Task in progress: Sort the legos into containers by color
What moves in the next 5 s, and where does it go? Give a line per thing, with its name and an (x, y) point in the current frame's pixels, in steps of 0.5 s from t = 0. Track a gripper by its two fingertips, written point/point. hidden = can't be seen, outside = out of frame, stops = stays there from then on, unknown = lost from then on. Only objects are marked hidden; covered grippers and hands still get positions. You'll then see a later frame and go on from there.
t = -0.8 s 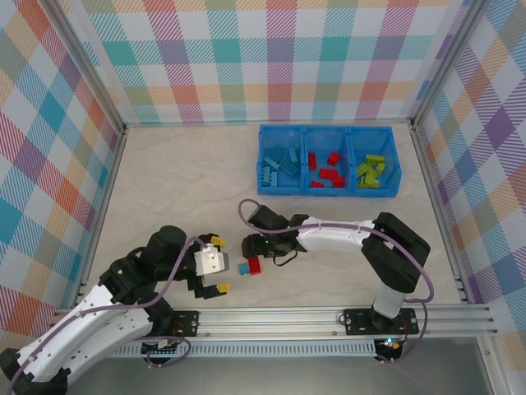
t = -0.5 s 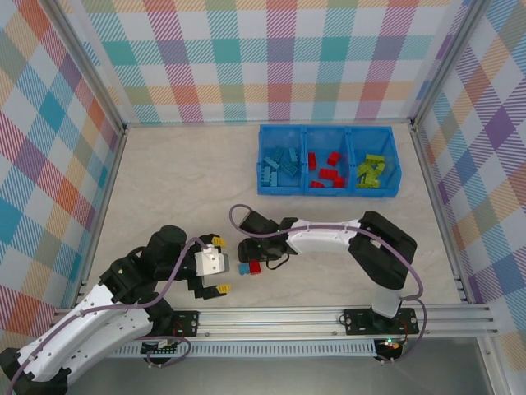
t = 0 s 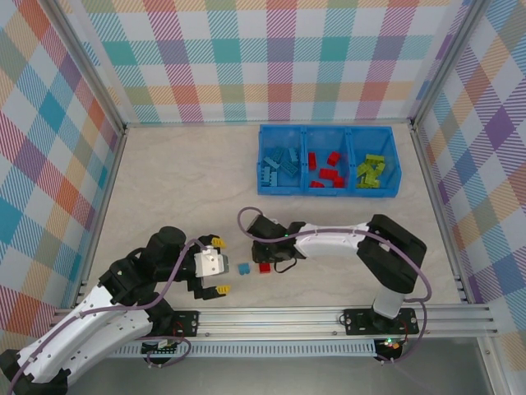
red lego brick: (264, 264) (292, 222) (321, 179) (322, 158) stops
small blue lego brick: (244, 268) (244, 268) (244, 268) (244, 268) (244, 268) (244, 268) (244, 268) hidden hidden hidden (286, 161)
robot's left gripper: (225, 248)/(229, 284) (224, 243)/(232, 277) (215, 226)/(234, 255) (201, 218)/(225, 242) (217, 218)/(239, 239) (243, 244)/(252, 271) (244, 259)/(246, 283) (245, 268)/(246, 274) (267, 210)/(270, 216) (290, 150)/(293, 154) (278, 153)/(295, 172)
robot's right gripper: (258, 253)/(266, 253) (308, 192)/(316, 195) (325, 159)/(333, 161) (316, 142)/(331, 144) (295, 173)/(314, 173) (291, 234)/(309, 222) (293, 239)/(309, 222) (295, 239)/(310, 224) (292, 248)/(305, 227) (293, 243)/(308, 221) (300, 231)/(322, 214)

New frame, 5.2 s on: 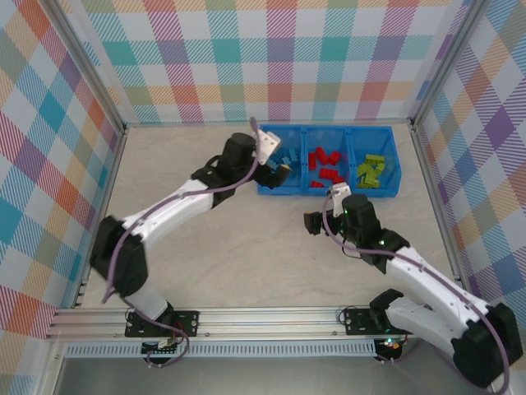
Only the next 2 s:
robot's left gripper: (261, 149)/(285, 168) (186, 192)/(216, 199) (157, 206)/(186, 202) (161, 199)/(189, 194) (163, 197)/(190, 193)
robot's right gripper: (309, 213)/(337, 205) (353, 200)/(382, 204) (353, 193)/(380, 197) (348, 188)/(376, 189) (345, 190)/(373, 189)

